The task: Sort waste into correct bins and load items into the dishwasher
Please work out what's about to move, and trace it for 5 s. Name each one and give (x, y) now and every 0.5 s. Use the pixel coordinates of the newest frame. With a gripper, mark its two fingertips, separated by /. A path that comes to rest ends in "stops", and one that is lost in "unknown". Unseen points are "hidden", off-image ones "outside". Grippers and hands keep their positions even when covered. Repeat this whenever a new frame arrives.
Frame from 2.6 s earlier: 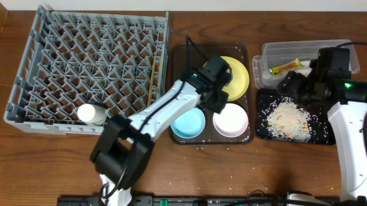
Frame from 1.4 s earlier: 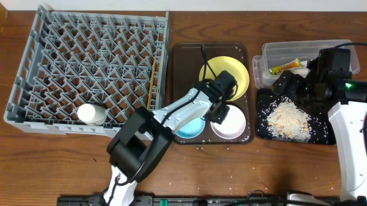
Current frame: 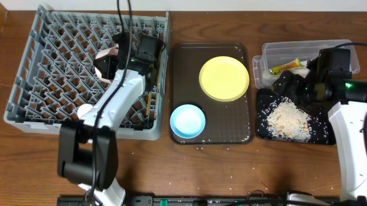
pale pink bowl: (107, 65) (115, 68) (124, 76) (126, 78) (126, 78) (135, 79) (139, 82) hidden hidden (139, 81) (139, 81)
light blue bowl: (188, 121) (188, 121) (188, 121) (188, 121) (188, 121) (188, 121) (188, 121) (188, 121) (202, 121) (214, 121) (218, 122)
robot's left gripper: (95, 63)/(96, 63) (107, 64)/(107, 64) (124, 68)/(136, 74) (146, 65)/(147, 65) (103, 67)/(104, 67) (124, 75)/(125, 75) (148, 78)/(149, 78) (163, 83)/(164, 83) (190, 115)/(191, 115) (234, 127)/(236, 129) (196, 108)/(208, 112)

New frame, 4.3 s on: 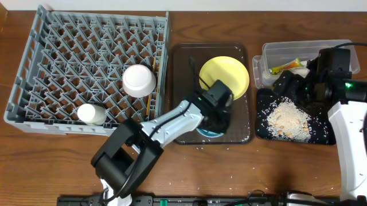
light blue bowl: (210, 121) (218, 122) (218, 123) (199, 101) (123, 68) (73, 60) (69, 65) (76, 68) (87, 70) (99, 71) (103, 72)
robot's left gripper: (222, 126)/(223, 127) (202, 107)/(214, 111) (204, 120)/(209, 121) (197, 104)/(198, 105) (93, 65)/(94, 65) (57, 62)/(58, 62) (59, 66)/(60, 66) (65, 67)/(66, 67) (78, 62)/(88, 64) (136, 54)/(140, 56) (86, 59)/(88, 59)

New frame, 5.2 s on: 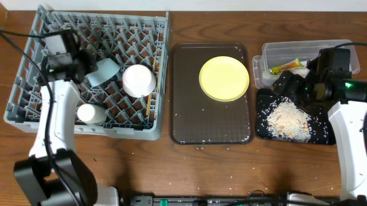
light blue bowl: (103, 72) (105, 76) (107, 78) hidden hidden hidden hidden hidden hidden (107, 78) (107, 78)
yellow plate: (224, 78) (224, 78) (224, 78) (224, 78) (224, 78) (224, 78) (223, 80) (213, 84) (200, 89) (187, 94) (133, 82)
robot's left gripper: (81, 60)/(82, 60) (101, 74)/(102, 73) (107, 71)/(114, 69) (127, 82)/(145, 81) (149, 96)/(166, 97) (150, 92)/(167, 93) (150, 93)/(167, 94) (149, 87)/(170, 88) (157, 83)/(179, 84) (174, 86)/(176, 86) (115, 70)/(119, 71)
robot's right gripper: (272, 86)/(297, 102) (272, 86)/(297, 102) (272, 86)/(297, 102) (272, 86)/(297, 102) (267, 69)/(287, 86) (232, 87)/(245, 96) (229, 98)/(236, 104) (235, 97)/(235, 97) (227, 78)/(227, 78) (211, 85)/(213, 84) (251, 67)/(274, 67)

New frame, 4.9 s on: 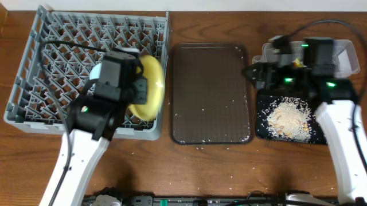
yellow plate: (145, 88) (85, 60) hidden hidden hidden hidden (82, 68) stops
robot's left gripper: (132, 79)/(135, 79) (77, 50)/(81, 51) (69, 53)/(72, 53) (74, 43)/(77, 44) (75, 55)/(78, 56) (76, 48)/(100, 58) (67, 45)/(98, 52) (80, 64)/(116, 68) (92, 83)/(128, 86) (75, 86)/(113, 85) (92, 107)/(125, 106)
robot's right gripper: (243, 70)/(261, 69) (258, 65)/(282, 66) stops

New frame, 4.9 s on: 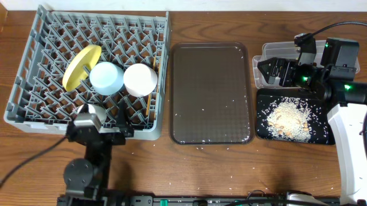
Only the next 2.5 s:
robot's left gripper: (88, 103)/(123, 102) (100, 115)/(131, 114) (104, 117)/(134, 116) stops

